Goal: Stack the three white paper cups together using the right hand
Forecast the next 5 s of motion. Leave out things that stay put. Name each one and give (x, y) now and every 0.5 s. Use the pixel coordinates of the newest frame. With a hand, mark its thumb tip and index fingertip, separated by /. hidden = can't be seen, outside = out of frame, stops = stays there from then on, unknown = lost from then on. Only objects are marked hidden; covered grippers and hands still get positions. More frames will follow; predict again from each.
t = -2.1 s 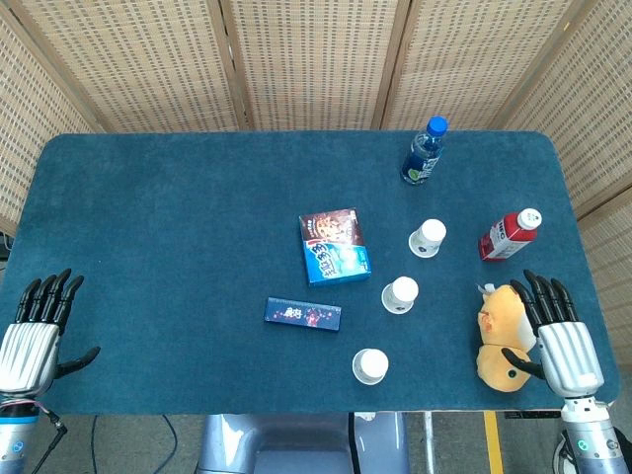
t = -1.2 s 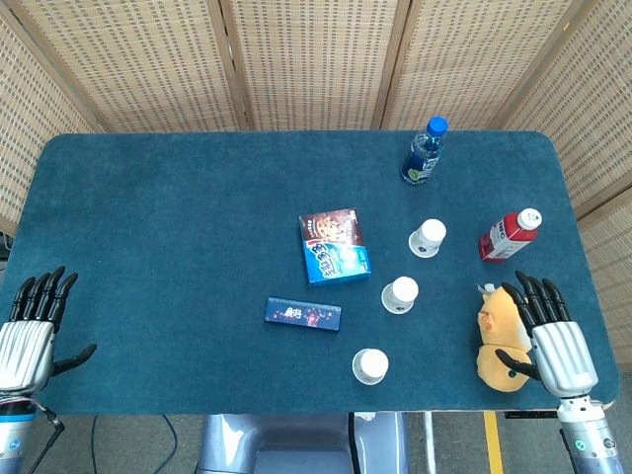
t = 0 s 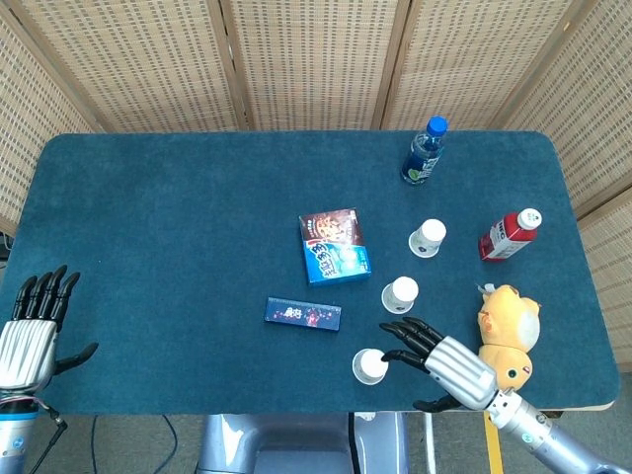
white paper cup: (370, 366) (370, 366) (370, 366) (370, 366) (372, 368) (376, 363) (380, 323) (394, 290) (401, 290) (403, 290) (406, 288)
right robot hand: (414, 404)/(382, 358) (401, 408)/(369, 364) (388, 394)/(359, 352) (387, 388)/(362, 349) (386, 386)/(367, 352) (387, 379)/(373, 349) (391, 343)/(379, 310) (400, 307)/(394, 275) (406, 303)/(402, 273) (409, 303)/(404, 274) (412, 302)/(406, 272)

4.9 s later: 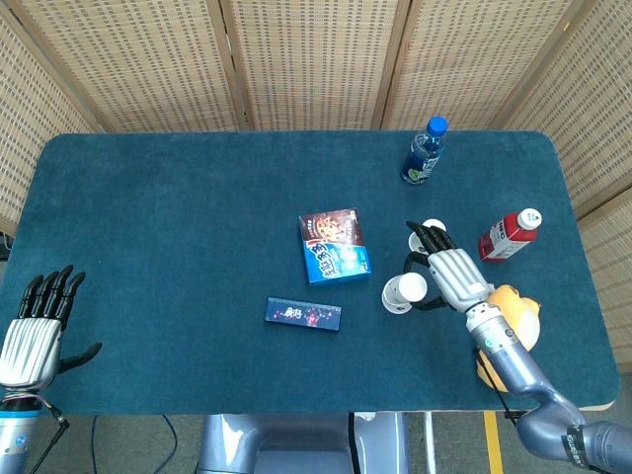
white paper cup: (427, 239) (427, 239) (427, 239) (427, 239) (427, 239) (427, 239) (425, 237) (423, 233) (417, 227) (429, 259) (420, 282)
left robot hand: (101, 344)/(84, 274) (102, 345)/(85, 274) (102, 345)/(86, 274) (100, 342)/(83, 271) (100, 340)/(82, 269) (103, 341)/(86, 270) (106, 342)/(91, 271) (109, 343)/(96, 273) (112, 346)/(100, 276) (115, 351)/(104, 280) (115, 353)/(104, 283)
right robot hand: (411, 303)/(405, 274) (417, 297)/(410, 267) (422, 285)/(412, 241) (419, 265)/(410, 216) (429, 252)/(422, 210) (435, 249)/(429, 210) (433, 247)/(428, 213) (429, 244)/(425, 215) (424, 241)/(420, 208) (436, 274)/(432, 240) (428, 297)/(422, 263)

